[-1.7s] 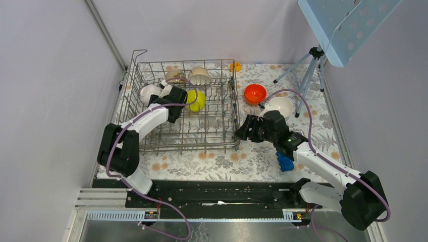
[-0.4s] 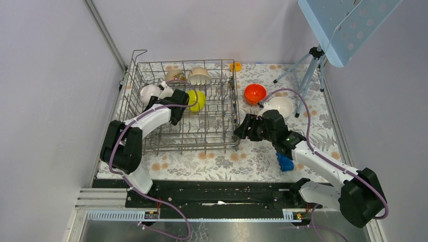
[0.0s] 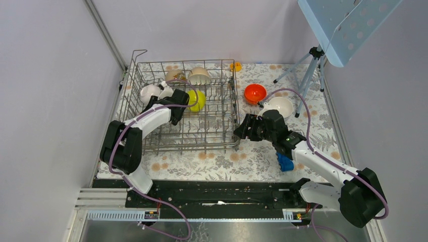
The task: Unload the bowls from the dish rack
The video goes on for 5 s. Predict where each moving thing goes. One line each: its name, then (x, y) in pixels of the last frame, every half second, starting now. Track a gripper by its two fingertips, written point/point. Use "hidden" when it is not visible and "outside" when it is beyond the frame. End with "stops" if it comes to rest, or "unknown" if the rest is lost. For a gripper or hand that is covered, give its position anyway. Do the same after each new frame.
pink bowl with leaf-patterned inside: hidden (145, 113) (148, 111) (152, 107) (154, 94) (171, 106) (187, 119) (198, 128) stops
robot's left gripper: (141, 115)/(145, 116) (139, 115)/(139, 115) (139, 116)/(139, 116) (147, 106)/(147, 106) (148, 95)/(148, 95) (157, 94)/(157, 94) (187, 122)/(187, 122) (187, 124)/(187, 124) (183, 122)/(183, 122) (184, 124)/(184, 124) (185, 126)/(185, 126)
robot's right gripper: (234, 132)/(244, 132) (234, 132)/(244, 132) (234, 132)/(244, 132) (234, 131)/(244, 132) (236, 132)/(247, 133) (240, 129)/(253, 129) (252, 135)/(263, 131) (225, 125)/(237, 120) (204, 118)/(217, 112) (207, 121)/(217, 116) (208, 122)/(213, 119)

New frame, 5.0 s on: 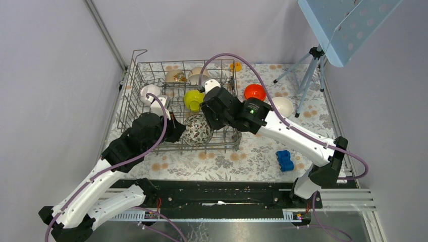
pink bowl with leaf-patterned inside: (197, 130) (202, 129) (206, 128) (210, 120) (213, 115) (213, 117) (213, 118) (214, 118) (214, 119) (213, 123) (212, 124)
robot's left gripper: (185, 126)/(185, 126) (185, 126)/(188, 127) (176, 124)/(195, 123) (160, 109)/(179, 99) (170, 108)/(190, 104) (188, 116)/(206, 117) (198, 119)/(208, 121) (196, 117)/(205, 119) (201, 115)/(201, 115) (200, 118)/(200, 118) (199, 119)/(199, 119)
robot's right gripper: (208, 122)/(213, 119) (210, 124)/(210, 124) (218, 125)/(218, 125) (224, 118)/(224, 118) (226, 116)/(226, 116) (227, 118)/(227, 118) (226, 119)/(226, 119) (226, 120)/(226, 120) (227, 120)/(227, 120) (221, 119)/(234, 118) (222, 120)/(229, 120)

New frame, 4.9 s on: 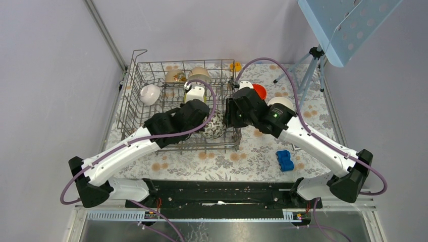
pink bowl with leaf-patterned inside: (212, 124) (212, 125) (211, 127) (224, 130) (247, 133) (277, 126) (308, 119) (318, 114) (319, 108) (315, 110) (314, 111)
robot's left gripper: (199, 119)/(199, 119) (198, 119)/(199, 120) (198, 121)/(199, 121) (191, 120)/(207, 122) (183, 120)/(205, 123) (174, 127)/(194, 128) (176, 132)/(195, 133) stops
robot's right gripper: (224, 120)/(231, 120) (221, 121)/(224, 121) (221, 123)/(223, 123) (225, 125)/(225, 125) (264, 134)/(264, 134) (295, 136)/(295, 136) (317, 133)/(317, 133) (325, 126)/(325, 126) (324, 120)/(324, 120) (321, 122)/(321, 122) (318, 117)/(321, 126)

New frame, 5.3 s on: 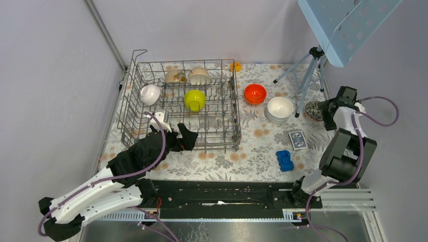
robot's left gripper: (179, 133)/(197, 133) (176, 132)/(194, 132) (173, 131)/(192, 130) (167, 125)/(188, 123) (158, 126)/(180, 122) (156, 98)/(177, 95) (149, 84)/(167, 86) (146, 83)/(161, 87) (144, 86)/(159, 90) (144, 85)/(159, 89) (147, 87)/(163, 93)
robot's right gripper: (321, 110)/(326, 125) (308, 110)/(315, 126) (260, 127)/(272, 134) (229, 123)/(247, 122) (238, 108)/(252, 109) (235, 113)/(250, 115) (233, 119)/(247, 121) (236, 120)/(249, 123) (234, 122)/(248, 124) stops

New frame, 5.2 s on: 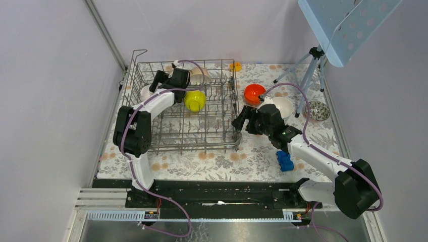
small white bowl: (150, 94) (150, 94) (150, 94) (149, 94) (149, 94) (149, 93) (148, 90) (150, 76) (170, 74) (198, 88) (200, 110)
robot's left gripper: (150, 88)/(166, 94) (145, 91)/(160, 97) (143, 88)/(157, 94) (144, 91)/(155, 96) (144, 91)/(150, 94) (142, 92)/(145, 94) (138, 91)/(138, 91) (141, 82)/(141, 82) (161, 59)/(161, 59) (190, 96)/(190, 96) (193, 116)/(193, 115)
robot's right gripper: (232, 123)/(246, 125) (232, 122)/(246, 125) (233, 124)/(246, 127) (232, 126)/(246, 128) (232, 125)/(246, 128) (232, 125)/(245, 127) (232, 125)/(245, 127) (232, 125)/(246, 127) (232, 122)/(247, 124) (233, 120)/(248, 119) (216, 112)/(235, 106)

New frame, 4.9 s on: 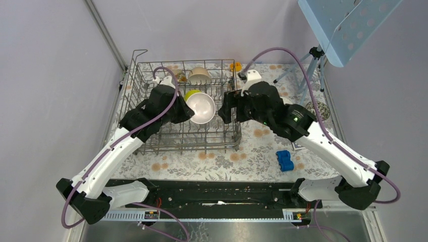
small white bowl: (200, 108) (198, 115) (196, 117) (195, 117) (193, 117) (196, 119) stops
robot's left gripper: (192, 112)/(193, 112) (192, 121)/(192, 121) (190, 124)/(190, 124) (189, 124)/(189, 124) (187, 124)/(188, 124) (184, 126)/(190, 122) (183, 121)/(190, 119) (190, 120)/(190, 120) stops
robot's right gripper: (219, 112)/(237, 107) (209, 114)/(226, 106) (203, 112)/(216, 105) (203, 111)/(213, 106) (204, 110)/(206, 108) (208, 113)/(209, 113) (212, 113)/(213, 113) (211, 114)/(212, 114) (210, 112)/(218, 109) (212, 112)/(219, 110) (213, 115)/(214, 115)

